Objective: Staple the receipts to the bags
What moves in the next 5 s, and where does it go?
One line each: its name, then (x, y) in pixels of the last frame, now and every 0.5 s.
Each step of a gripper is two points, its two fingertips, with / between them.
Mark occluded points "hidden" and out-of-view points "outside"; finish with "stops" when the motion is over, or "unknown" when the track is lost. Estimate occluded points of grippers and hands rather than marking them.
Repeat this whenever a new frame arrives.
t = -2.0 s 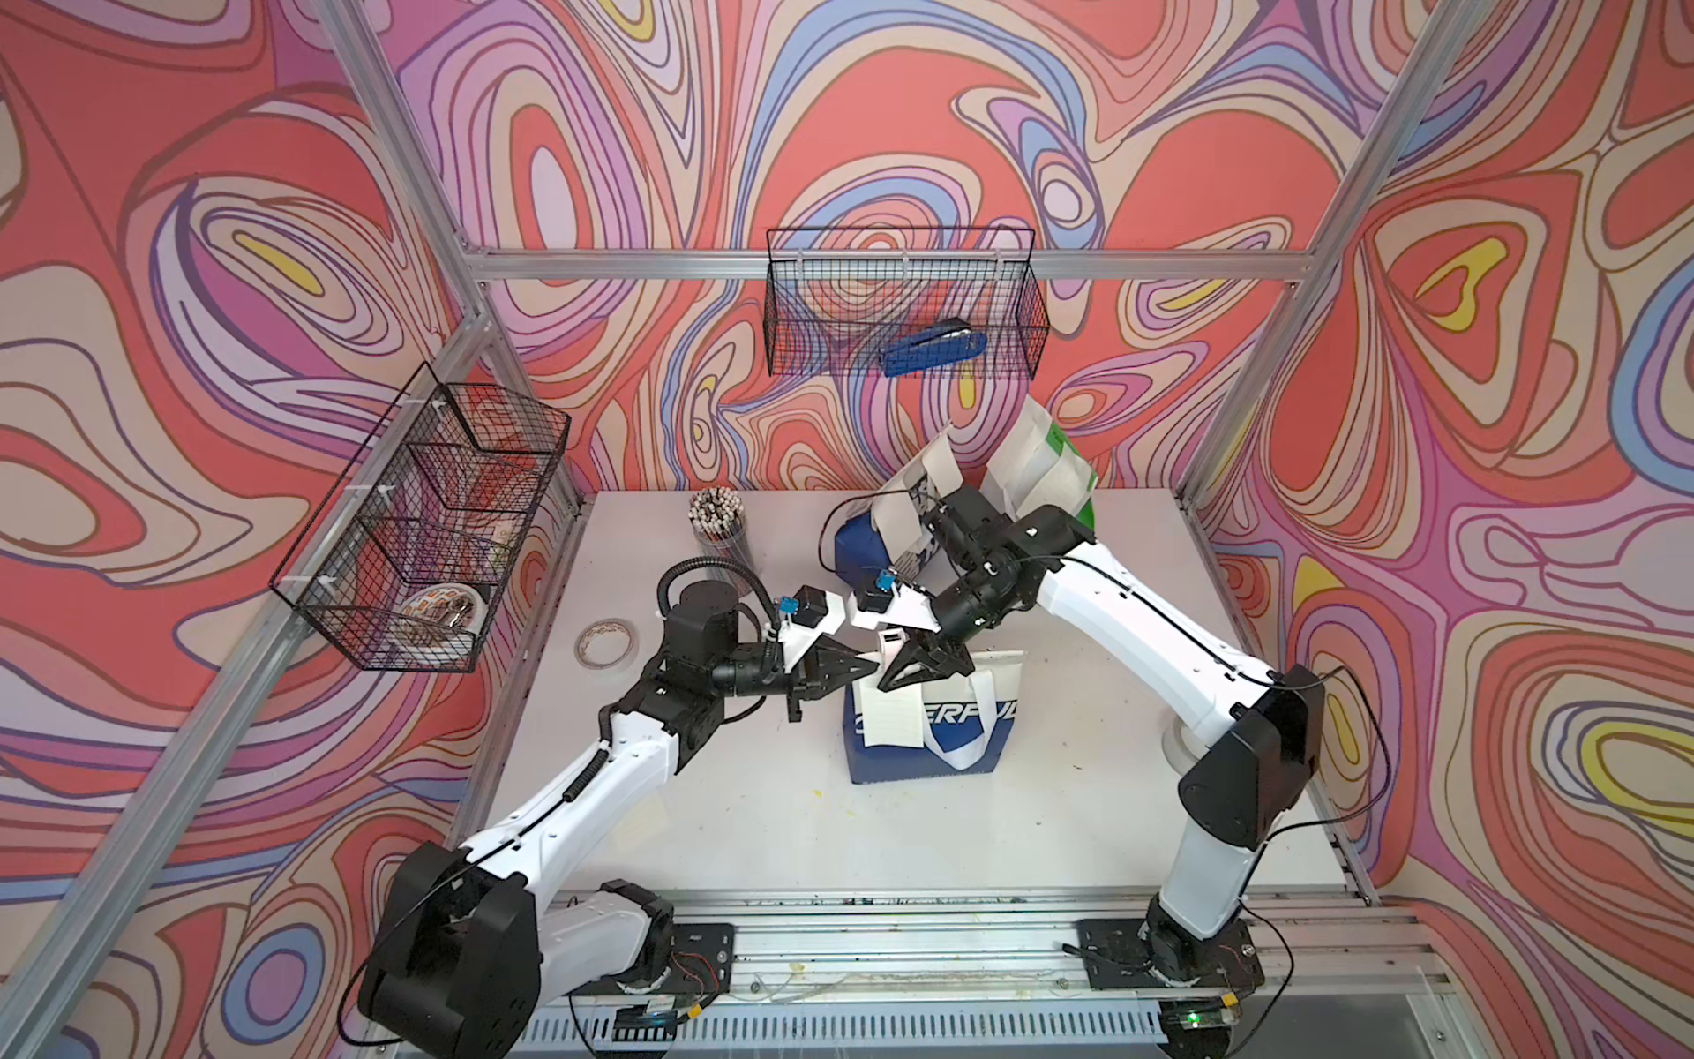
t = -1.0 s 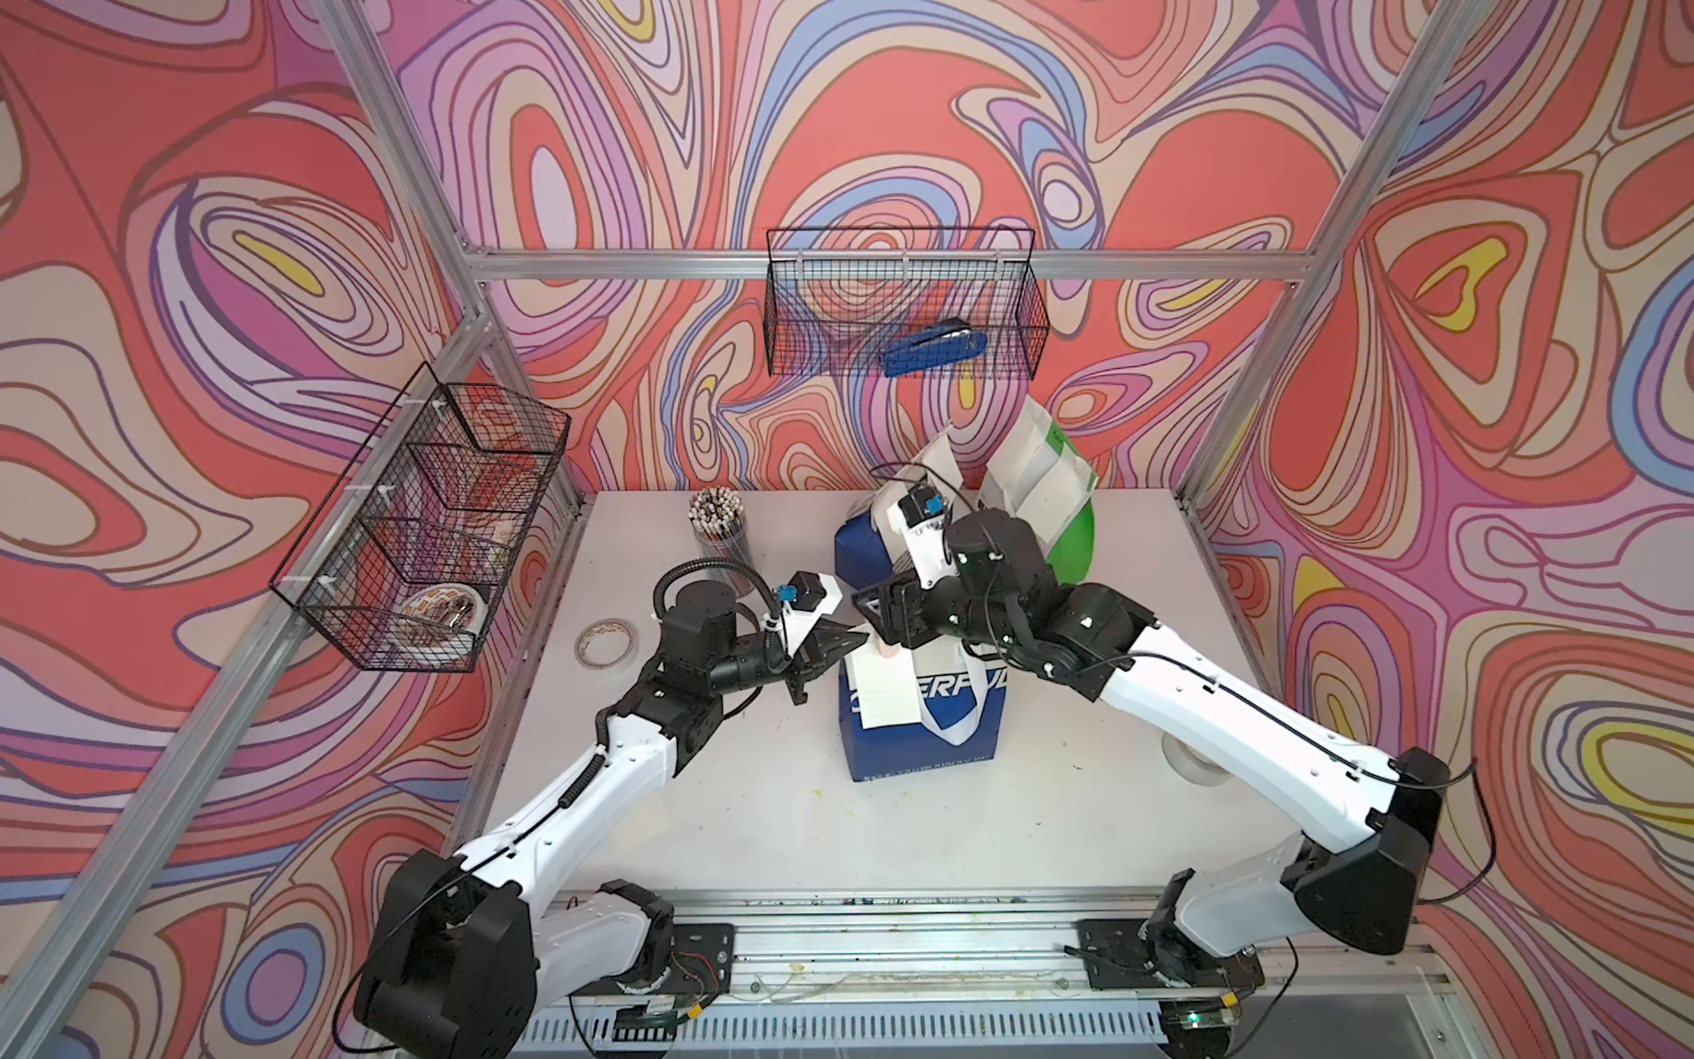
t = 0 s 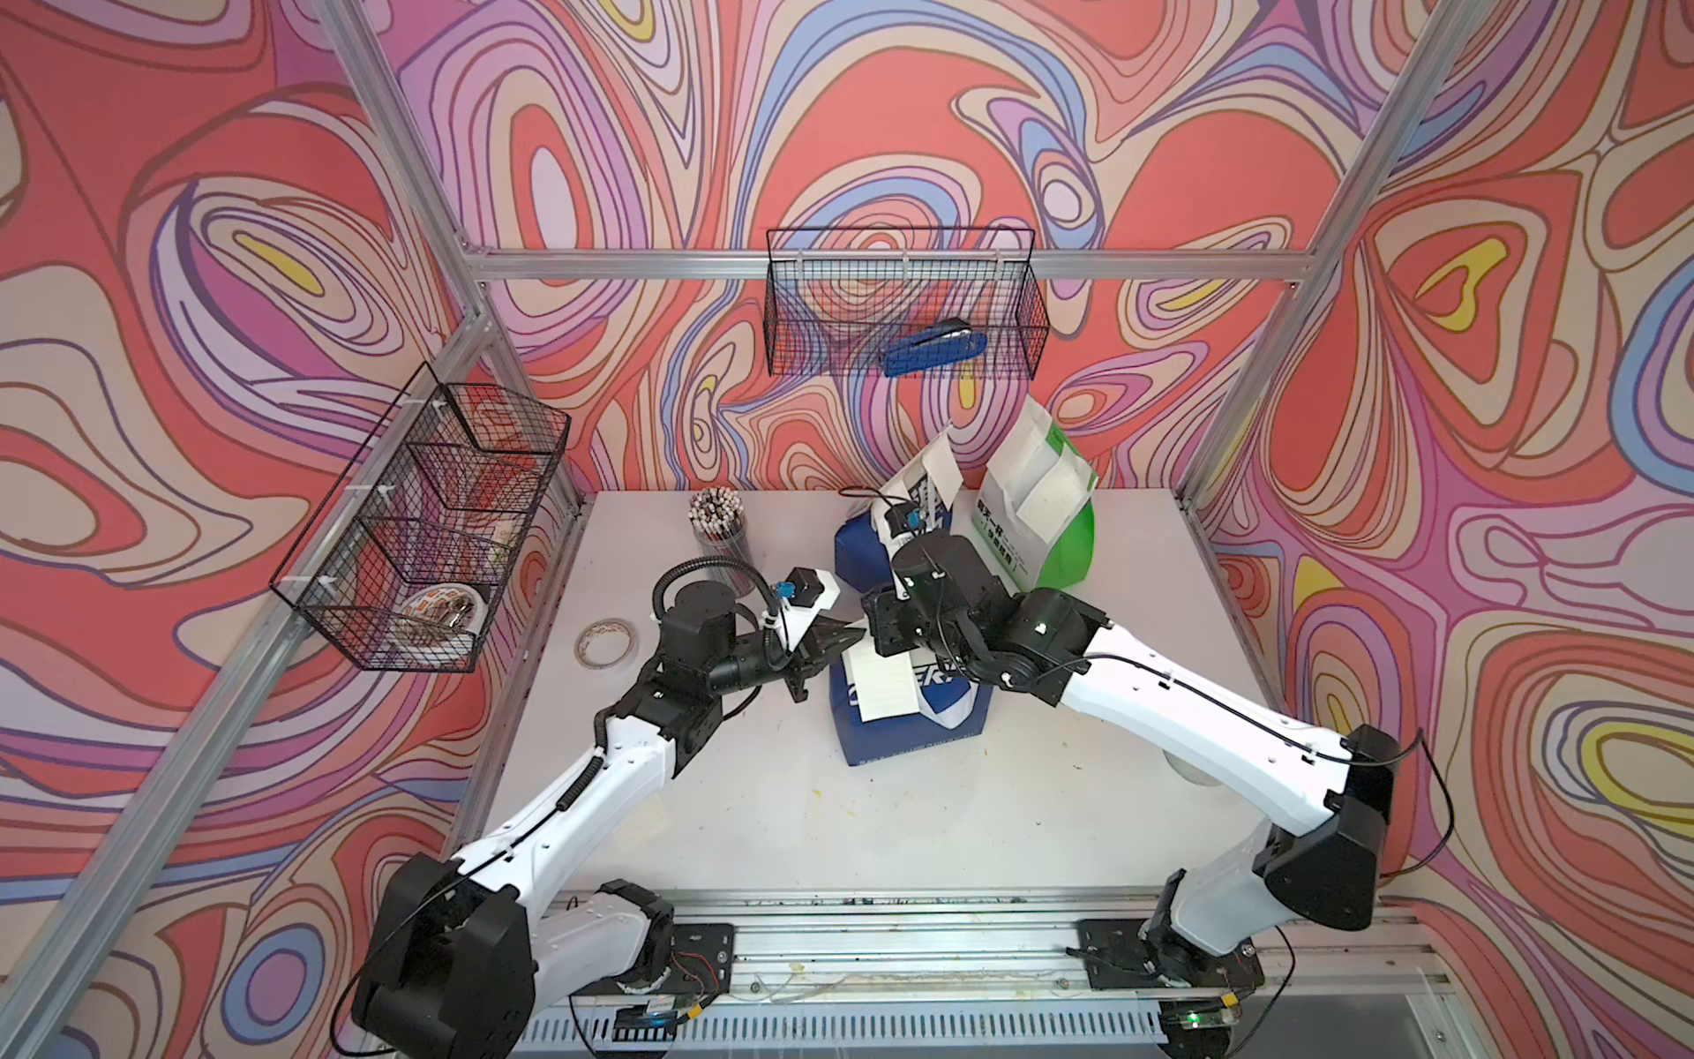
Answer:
blue and white tote bag: (911, 694) (905, 670) (884, 643) stops
white paper receipt: (881, 675) (876, 659) (852, 638) stops
white paper receipt: (630, 797) (630, 797) (630, 797) (630, 797) (630, 797) (630, 797) (630, 797) (684, 789) (719, 793) stops
robot's left gripper: (862, 630)/(863, 631) (853, 618)/(854, 620) (837, 599)/(838, 600) (816, 567)/(829, 587) (705, 567)/(769, 586) (601, 748)/(662, 701) (648, 822)/(686, 762) (690, 798)/(721, 752) (737, 818)/(772, 772) (641, 795)/(672, 733) (625, 787)/(654, 717)
robot's right gripper: (866, 599)/(885, 594) (1050, 517)/(1070, 520) (1066, 736)/(1084, 745) (1065, 749)/(1082, 760) (1081, 691)/(1110, 707) (960, 591)/(992, 570) (955, 567)/(990, 536) (950, 565)/(986, 533) (935, 575)/(967, 539) (791, 757)/(786, 676) (724, 843)/(715, 774)

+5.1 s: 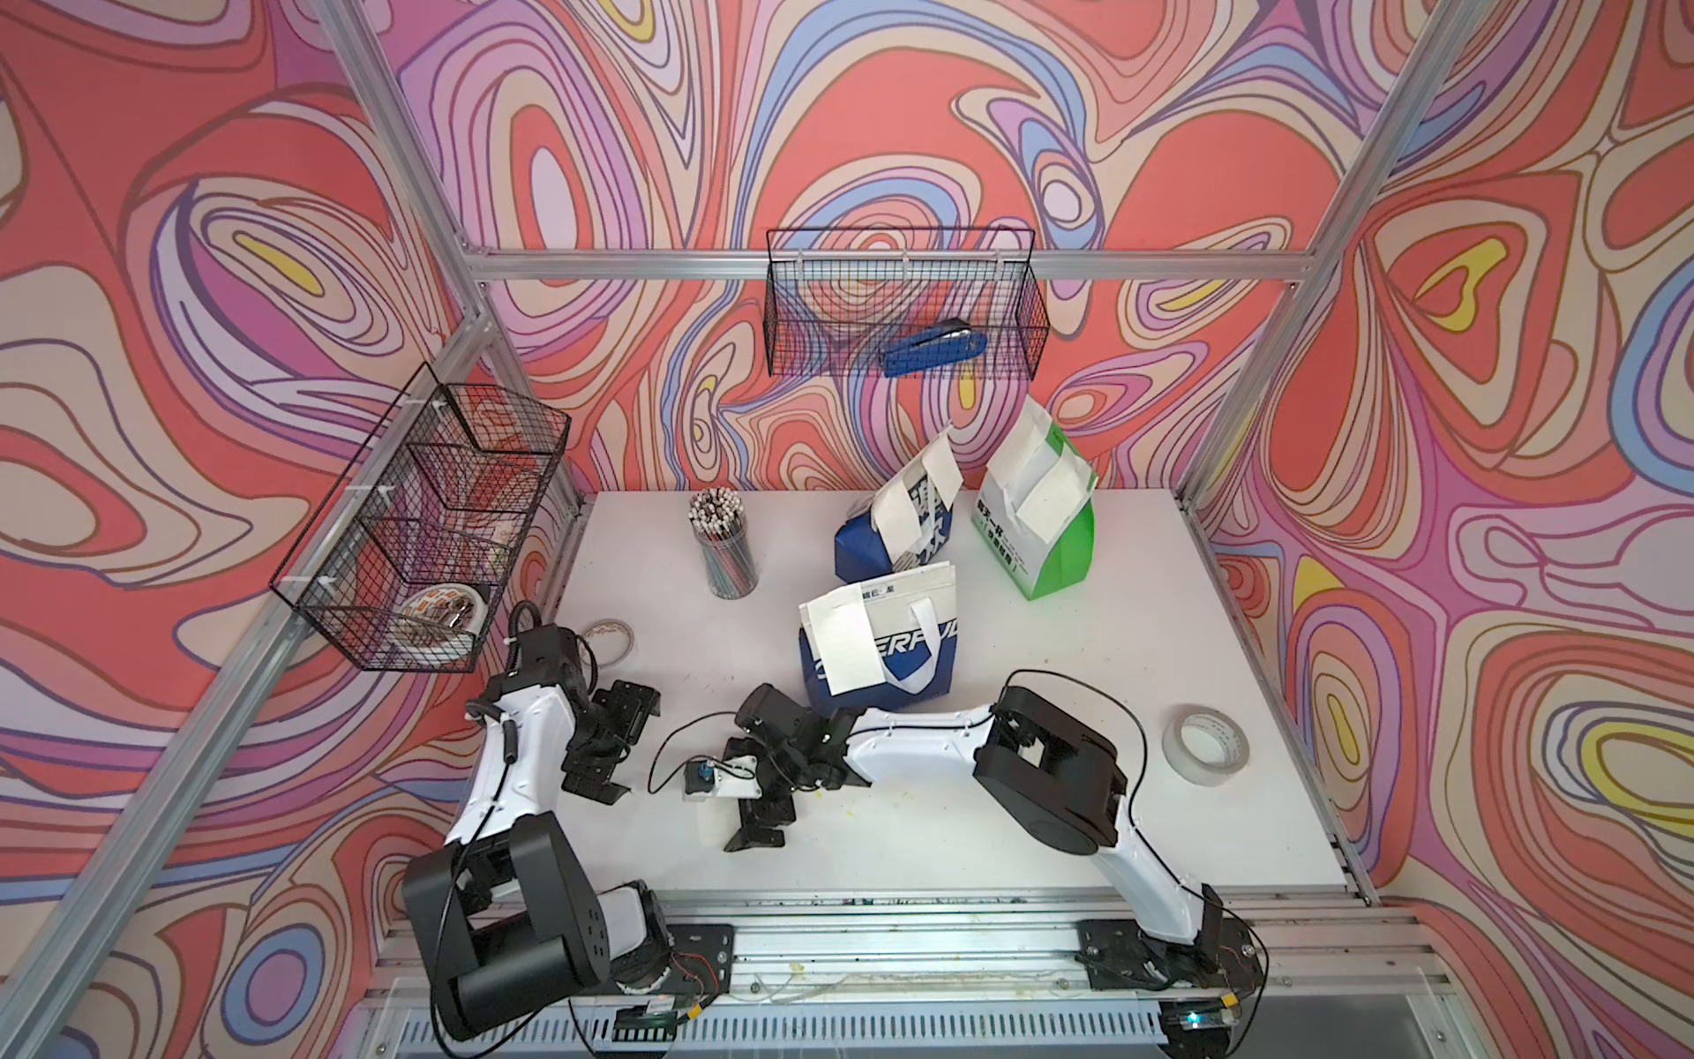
white paper receipt: (723, 794) (723, 794) (723, 794) (729, 792) (722, 779) (709, 762) (705, 760) (723, 720) (790, 675) (868, 633) (901, 605)
robot's left gripper: (626, 786)/(654, 717) (630, 790)/(659, 721) (630, 789)/(658, 720) (633, 789)/(661, 720) (652, 760)/(678, 705) (683, 759)/(695, 719) (701, 735)/(701, 734) (725, 668)/(725, 667) (819, 568)/(819, 568) (882, 564)/(882, 564) (858, 540)/(886, 570)
robot's right gripper: (729, 846)/(721, 779) (725, 828)/(718, 764) (730, 809)/(716, 751) (732, 799)/(726, 772) (739, 783)/(736, 760) (723, 778)/(721, 755) (709, 776)/(708, 751) (754, 744)/(769, 678) (827, 697)/(847, 629) (866, 655)/(865, 642) (901, 612)/(901, 611)

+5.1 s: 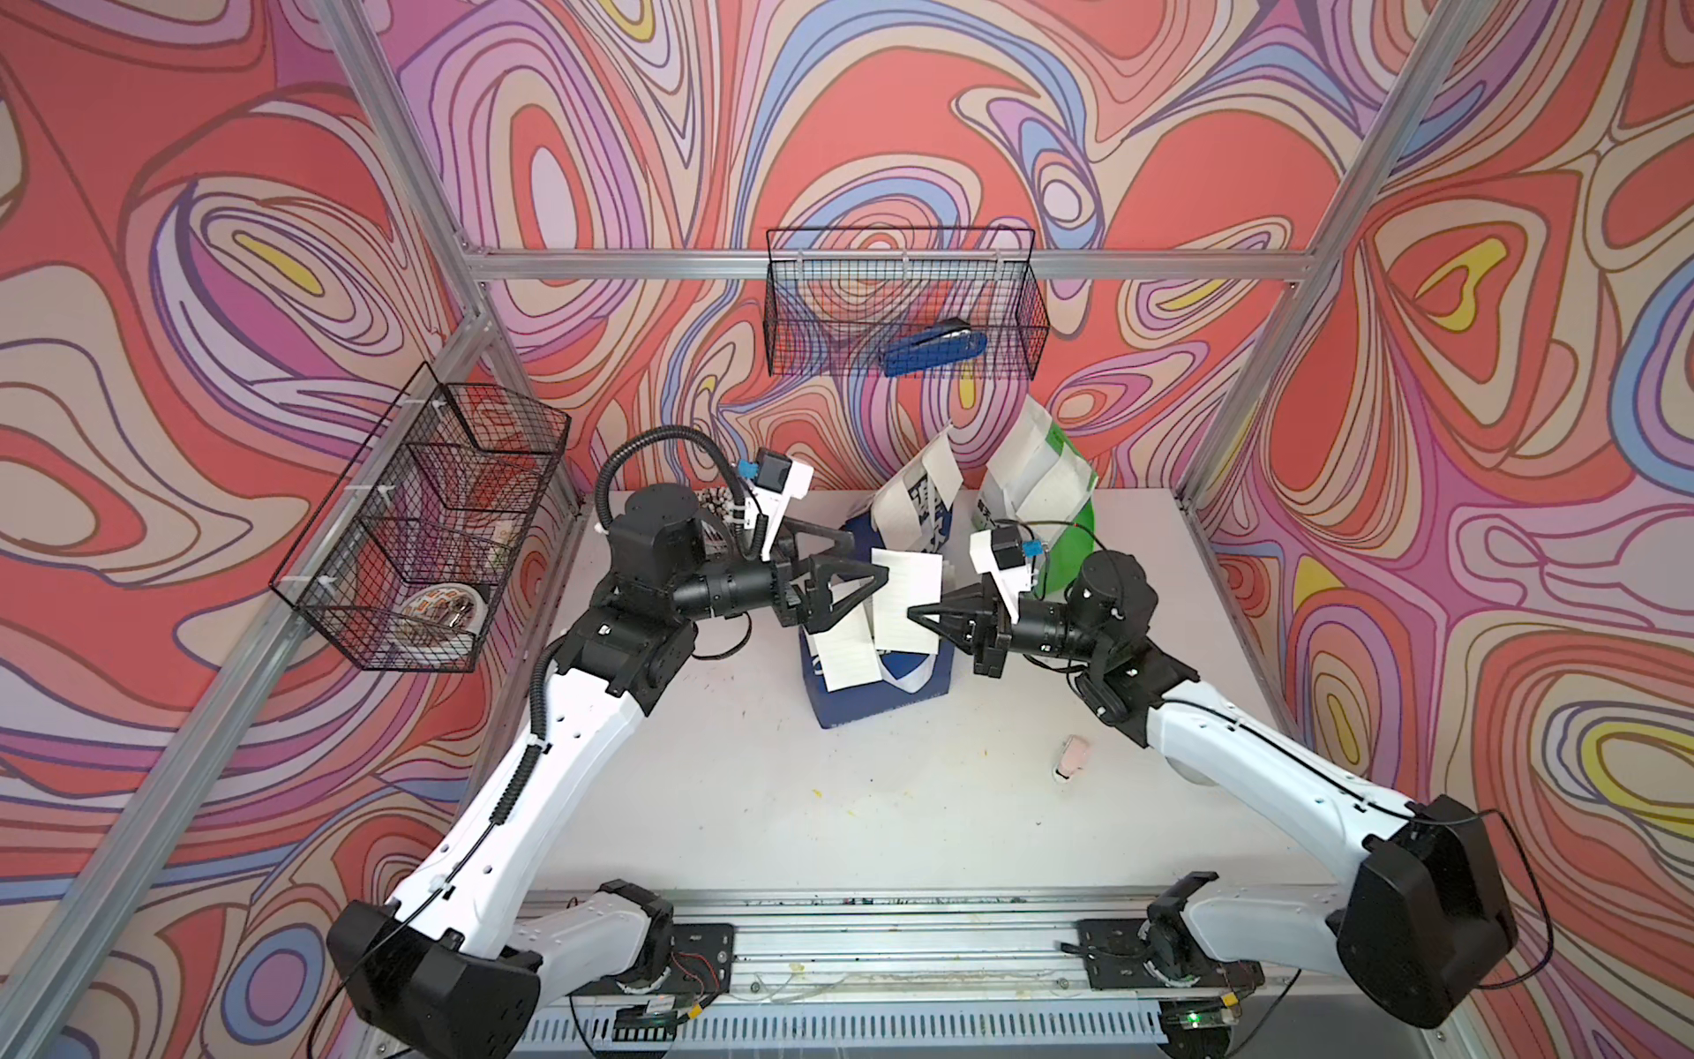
white paper receipt: (905, 601) (916, 605) (922, 609) (927, 615) stops
robot's left gripper: (854, 542)/(886, 574) (872, 567)/(900, 592) (889, 565)/(914, 594) (899, 578)/(911, 594) (901, 578)/(910, 590) (898, 575)/(915, 596) (905, 585)/(906, 586) stops
robot's right gripper: (909, 611)/(909, 610) (941, 623)/(941, 623) (933, 620)/(933, 619) (929, 614)/(930, 614) (930, 629)/(930, 629) (929, 622)/(929, 622) (928, 618)/(928, 618) (953, 598)/(988, 592) (1041, 687)/(1098, 725) (1057, 739)/(1099, 769) (1063, 743)/(1085, 760)

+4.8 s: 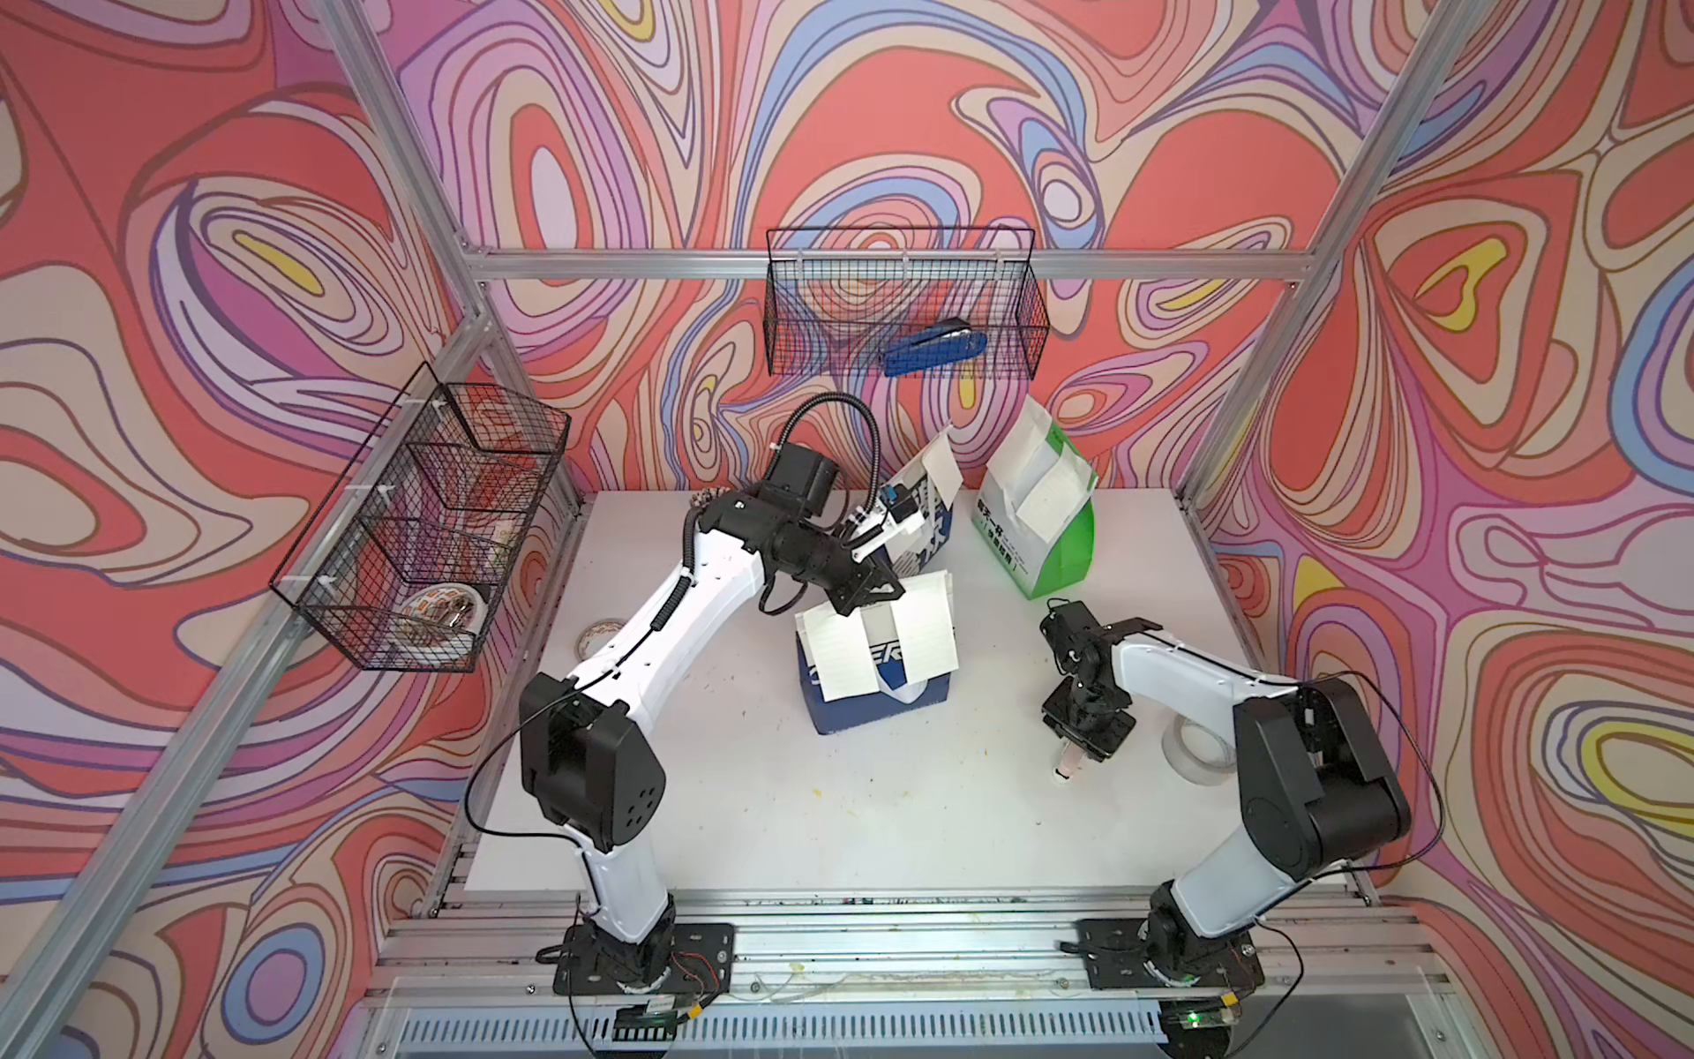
small pink stapler: (1072, 757) (1061, 739) (1000, 556) (924, 543) (928, 552) (932, 556) (927, 549) (928, 552) (928, 560) (927, 569) (926, 577)
robot's right gripper: (1064, 736)/(1091, 756) (1064, 725)/(1080, 737) (1007, 533)/(1019, 537) (926, 520)/(939, 519) (924, 542)/(938, 539) (936, 536)/(950, 533) (934, 529)/(948, 527) (935, 533)/(949, 531) (925, 540)/(941, 536) (917, 550)/(935, 546) (918, 558)/(935, 554)

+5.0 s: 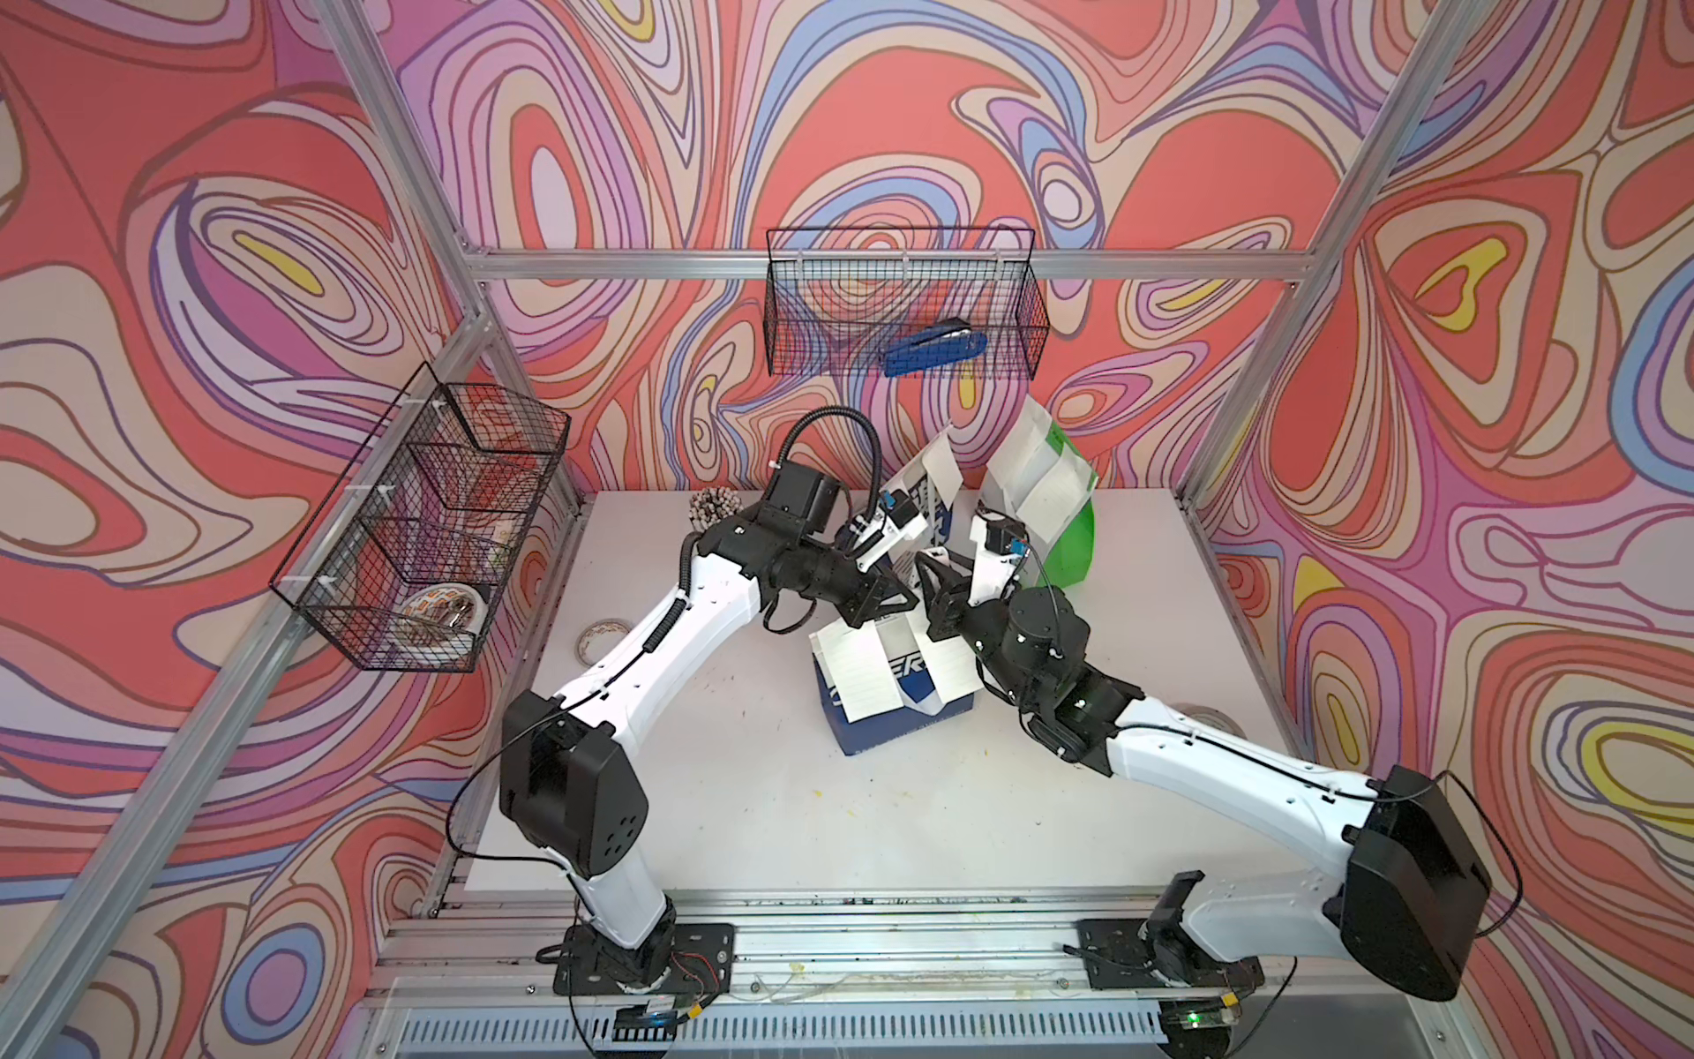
white paper receipt: (945, 651) (944, 648) (943, 644) (943, 641) (945, 641) (947, 641) (950, 643) (950, 637) (951, 627) (952, 612) (951, 606)
robot's right gripper: (918, 558)/(935, 554) (925, 550)/(941, 550) (908, 542)/(925, 542) (909, 546)/(926, 545) (917, 550)/(935, 549) (919, 552)/(938, 551) (923, 550)/(941, 548) (933, 534)/(952, 535) stops

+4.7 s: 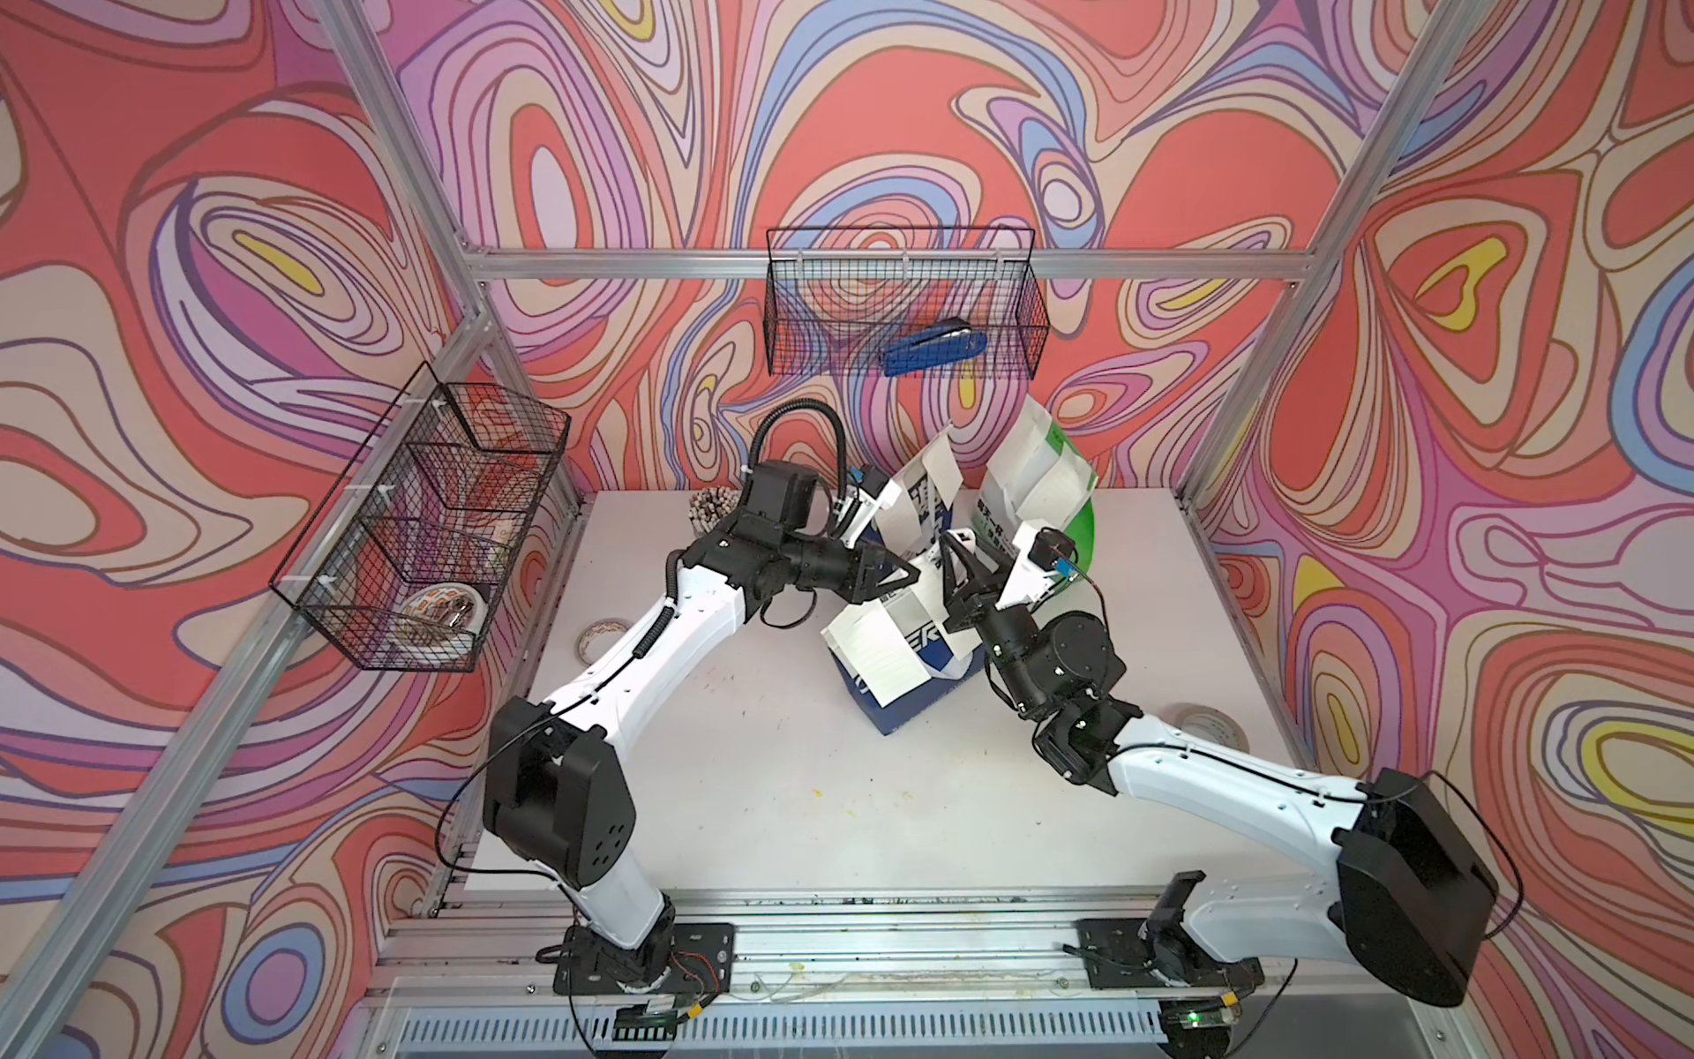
white paper receipt: (879, 649) (881, 650) (884, 651) (878, 656) (868, 663) (858, 666) (850, 662) stops
white paper receipt: (953, 606) (949, 606) (946, 606) (947, 613) (944, 624) (939, 632) (934, 630) (934, 631) stops
small pink stapler: (942, 553) (936, 551) (930, 549) (923, 552) (915, 559) (909, 565) (905, 570) (906, 574) (911, 582) (916, 591) (923, 597)
robot's left gripper: (918, 575)/(918, 576) (920, 573)/(921, 574) (917, 572)/(918, 572) (918, 581)/(918, 581) (907, 588)/(907, 589) (900, 592)/(901, 593) (896, 590)/(897, 591) (896, 591)/(897, 592) (898, 596)/(899, 597) stops
robot's right gripper: (945, 536)/(961, 533) (936, 530)/(952, 527) (925, 532)/(941, 528) (919, 532)/(936, 528) (910, 539)/(927, 535) (898, 540)/(915, 536) (892, 548)/(909, 543) (885, 558)/(907, 551) (894, 571)/(911, 561) (895, 586)/(924, 567) (944, 574)/(981, 542)

